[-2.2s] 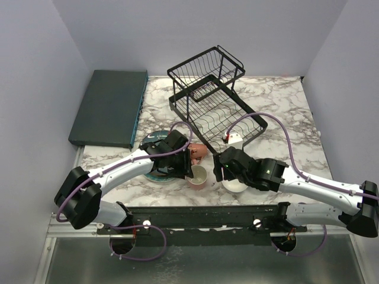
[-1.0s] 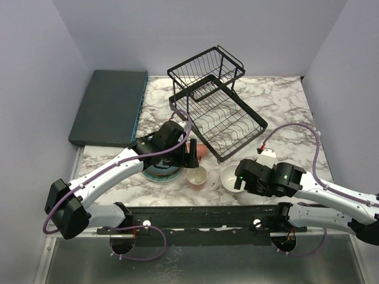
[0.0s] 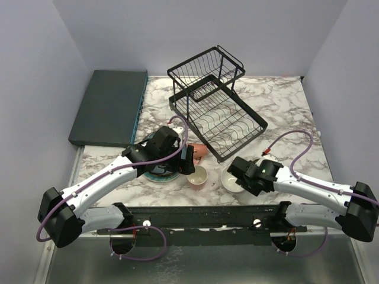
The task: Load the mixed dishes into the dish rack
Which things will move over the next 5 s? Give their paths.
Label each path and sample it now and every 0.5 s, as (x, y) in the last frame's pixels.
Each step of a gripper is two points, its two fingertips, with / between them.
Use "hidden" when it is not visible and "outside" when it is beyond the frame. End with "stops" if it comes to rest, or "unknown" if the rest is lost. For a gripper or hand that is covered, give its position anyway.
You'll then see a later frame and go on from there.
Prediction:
white bowl: (234, 179) (232, 178) (231, 178) (223, 169) (215, 159) (209, 152) (205, 149) (200, 149) (195, 151) (185, 147) (181, 143)
robot's left gripper: (177, 166)/(194, 170) (177, 166)/(194, 171) (175, 165)/(193, 169) (183, 153)/(201, 157) (185, 153)/(203, 156) (186, 151)/(204, 153) (186, 149)/(200, 149) (189, 148)/(191, 148) (185, 152)/(185, 152) (176, 148)/(176, 148) (172, 144)/(172, 144)
robot's right gripper: (242, 182)/(250, 187) (245, 186)/(245, 186) (246, 184)/(246, 184) (239, 170)/(239, 170) (232, 156)/(232, 156) (225, 146)/(225, 146) (221, 144)/(221, 144) (217, 143)/(217, 143) (205, 144)/(218, 140) (198, 142)/(213, 136) (192, 137)/(208, 132)

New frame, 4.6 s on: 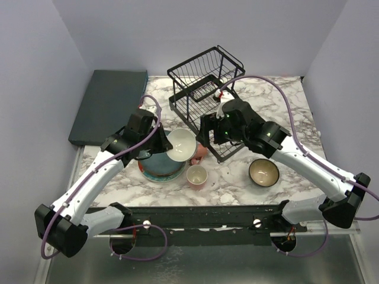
white bowl: (181, 145) (180, 142) (181, 141) (182, 140) (181, 140) (181, 140) (187, 138) (194, 135) (215, 127) (243, 119) (251, 116)
robot's left gripper: (172, 147)/(172, 147) (172, 143)/(172, 143) (174, 141)/(174, 141) (175, 142)/(176, 142) (175, 141)/(176, 141) (175, 142)/(175, 142) (174, 142)/(175, 141) (170, 143)/(178, 141) (168, 145)/(177, 144) (170, 151)/(178, 150) (170, 154)/(178, 154)
robot's right gripper: (197, 138)/(214, 132) (191, 139)/(205, 135) (188, 144)/(199, 142) (188, 141)/(196, 140) (187, 140)/(194, 139) (186, 140)/(192, 140) (187, 140)/(192, 140) (192, 138)/(202, 137) (214, 126)/(228, 123) (237, 117)/(253, 115) (244, 115)/(260, 114)

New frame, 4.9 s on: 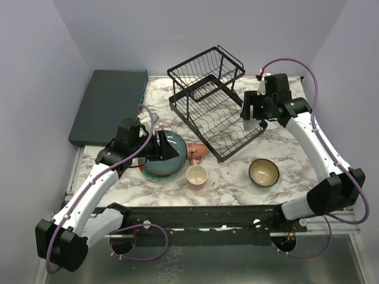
white bowl: (251, 116) (251, 116) (250, 115) (247, 118) (246, 120) (245, 121) stops
robot's right gripper: (243, 115)/(259, 114) (243, 112)/(258, 110) (243, 115)/(257, 110) (241, 119)/(253, 110) (240, 122)/(251, 113) (239, 127)/(249, 118) (238, 127)/(248, 118) (237, 127)/(250, 116) (239, 121)/(254, 111) (244, 111)/(262, 102) (255, 114)/(276, 115)

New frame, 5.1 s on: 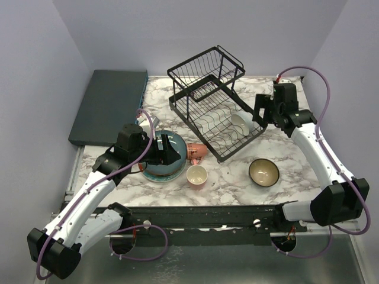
blue bowl with tan interior: (264, 173) (264, 173) (264, 173) (264, 173) (264, 173) (264, 173) (264, 173) (249, 173) (233, 172) (218, 172) (207, 172)
plain pink mug: (197, 177) (197, 177) (197, 177) (197, 177) (197, 177) (197, 177) (197, 177) (197, 177) (197, 177) (196, 177) (188, 180)
robot's left gripper: (166, 155)/(180, 156) (170, 158)/(183, 159) (176, 157)/(190, 158) (177, 158)/(191, 159) (177, 157)/(191, 158) (175, 157)/(190, 157) (175, 158)/(189, 159) (174, 156)/(189, 157) (172, 149)/(188, 150) (165, 151)/(182, 152) (170, 152)/(186, 154)
robot's right gripper: (256, 115)/(277, 117) (258, 126)/(279, 132) (252, 145)/(271, 152) (249, 158)/(264, 163) (241, 165)/(255, 167) (244, 172)/(251, 173) (250, 173)/(250, 173) (239, 172)/(239, 172) (221, 177)/(221, 177) (214, 183)/(214, 183) (209, 189)/(209, 189)

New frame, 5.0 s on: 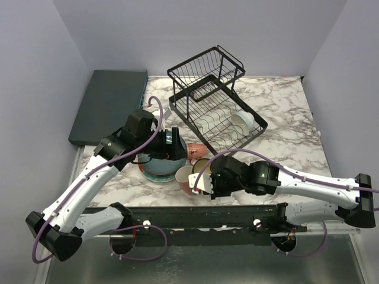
blue bowl with tan interior: (207, 172) (207, 170) (202, 166) (201, 164) (198, 164) (194, 167) (191, 161) (185, 152) (186, 148) (188, 144) (189, 142)
plain pink mug: (188, 180) (196, 171) (200, 171) hidden hidden (204, 171) stops
robot's left gripper: (171, 152)/(187, 155) (175, 158)/(190, 160) (181, 162)/(195, 165) (184, 163)/(193, 165) (189, 163)/(189, 163) (186, 165)/(186, 165) (182, 161)/(182, 161) (173, 152)/(173, 152) (177, 149)/(177, 149) (180, 145)/(180, 145) (181, 144)/(181, 144)
robot's right gripper: (209, 189)/(209, 189) (211, 188)/(211, 188) (206, 183)/(206, 183) (206, 180)/(206, 180) (202, 179)/(201, 174) (205, 168)/(209, 146) (213, 139)/(232, 124) (213, 131)/(231, 126) (205, 140)/(216, 137) (202, 144)/(208, 142) (202, 144)/(206, 143)

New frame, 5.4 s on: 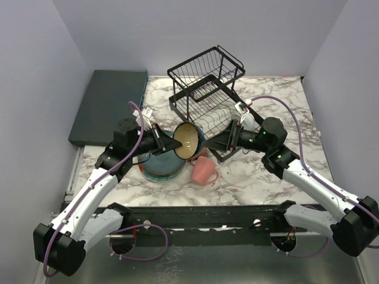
blue bowl with tan interior: (189, 141) (189, 142) (188, 142) (186, 142) (185, 141) (183, 143) (181, 147) (190, 147) (193, 146) (201, 141) (216, 132)
robot's left gripper: (181, 143)/(181, 143) (181, 144)/(181, 144) (181, 144)/(181, 144) (181, 144)/(181, 144) (178, 144)/(178, 144) (175, 145)/(175, 145) (174, 146)/(178, 144) (173, 144)/(180, 142) (173, 145)/(181, 143) stops
robot's right gripper: (202, 143)/(205, 142) (201, 145)/(204, 144) (201, 144)/(203, 143) (199, 143)/(201, 143) (192, 142)/(197, 143) (189, 143)/(194, 144) (188, 144)/(193, 145) (194, 141)/(203, 140) (195, 142)/(205, 141) (203, 135)/(214, 135) (218, 125)/(231, 126)

